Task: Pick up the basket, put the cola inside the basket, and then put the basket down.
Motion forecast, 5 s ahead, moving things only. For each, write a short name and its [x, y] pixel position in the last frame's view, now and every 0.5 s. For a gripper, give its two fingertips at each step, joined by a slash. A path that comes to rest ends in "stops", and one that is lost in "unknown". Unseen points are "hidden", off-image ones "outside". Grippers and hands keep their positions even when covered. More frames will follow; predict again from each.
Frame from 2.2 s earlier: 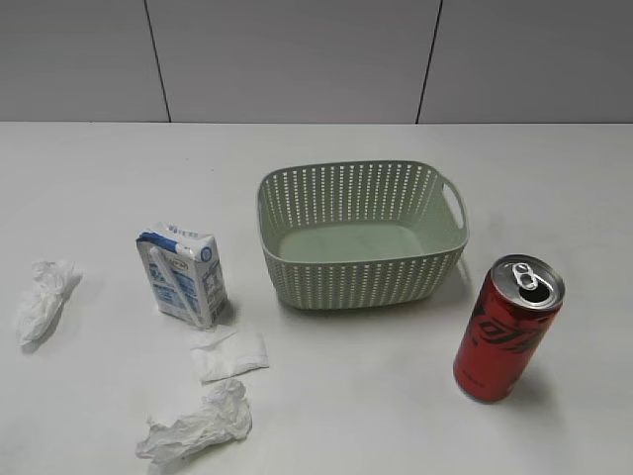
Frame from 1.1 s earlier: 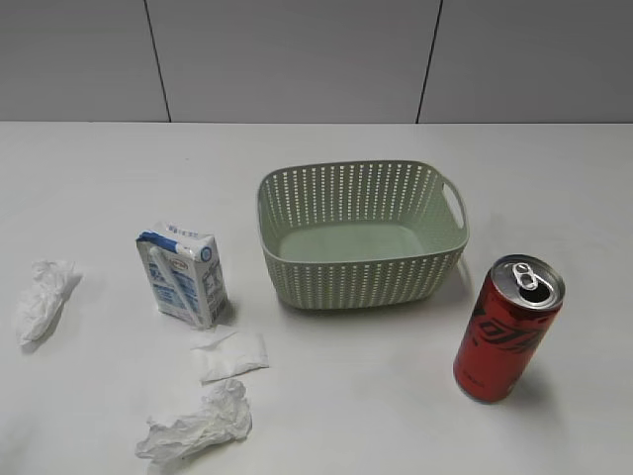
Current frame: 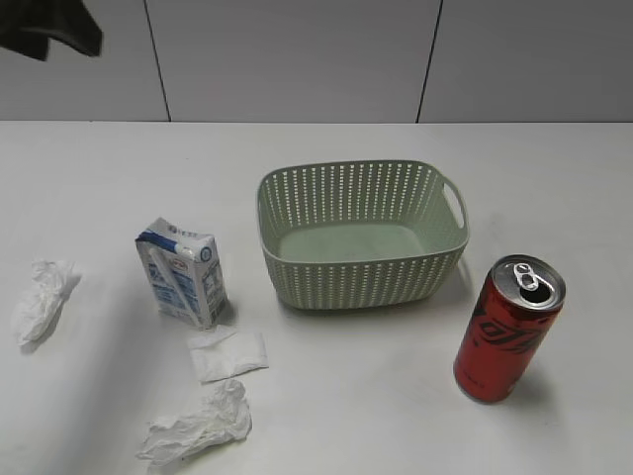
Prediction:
green perforated basket: [363, 235] [363, 235] [363, 236] [363, 238] [363, 239] [340, 189] [273, 246] [265, 310] [292, 339] [293, 336] [295, 333]
robot's left gripper: [62, 59]/[107, 60] [203, 159]/[245, 161] [238, 216]/[277, 214] [249, 244]/[281, 242] [268, 239]/[268, 239] [241, 162]/[241, 162] [156, 211]/[156, 211] [152, 316]/[152, 316] [178, 336]/[178, 336] [187, 331]/[187, 331] [186, 330]/[186, 330]
robot's right gripper: outside outside outside outside outside outside outside outside [517, 272]/[590, 254] [485, 282]/[560, 268] [488, 307]/[544, 297]

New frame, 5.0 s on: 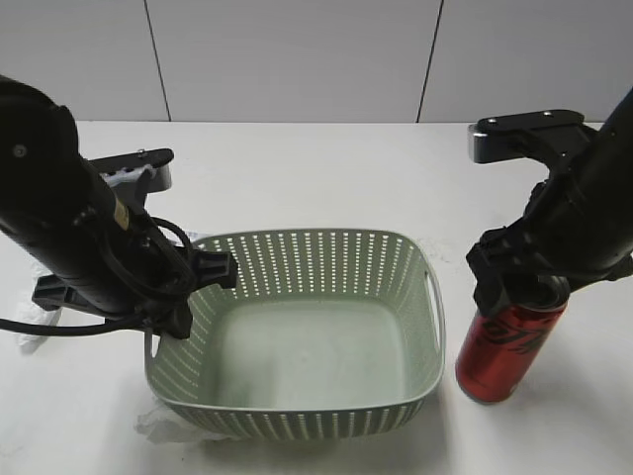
green perforated basket: [295, 333] [284, 346] [278, 350] [278, 350] [291, 325] [308, 294] [336, 266] [380, 243] [399, 249] [403, 254] [403, 254]
red cola can: [509, 330] [525, 221] [331, 206] [335, 306] [357, 304] [384, 277] [412, 253] [441, 235] [457, 242] [464, 245] [464, 245]
crumpled white tissue: [193, 413] [181, 417] [176, 421] [176, 421] [177, 423] stops
robot's left gripper: [186, 330]/[186, 330] [175, 338]/[175, 338] [170, 340]/[170, 340] [169, 340]/[169, 340] [167, 344]/[167, 344] [181, 313]/[181, 313] [220, 246]/[220, 246] [280, 221]/[280, 221] [298, 241]/[311, 240] [271, 208]/[331, 201] [110, 59]/[170, 56]
robot's right gripper: [488, 307]/[544, 297] [500, 189]/[558, 175] [300, 163]/[360, 136] [285, 293]/[334, 257] [298, 251]/[359, 205] [549, 115]/[616, 95] outside outside outside outside outside

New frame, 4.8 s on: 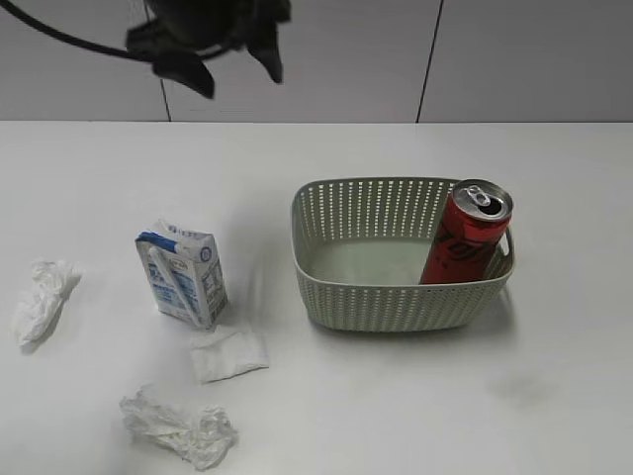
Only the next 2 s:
robot's left gripper: [205, 86]/[264, 76] [10, 51]/[71, 56] outside outside outside

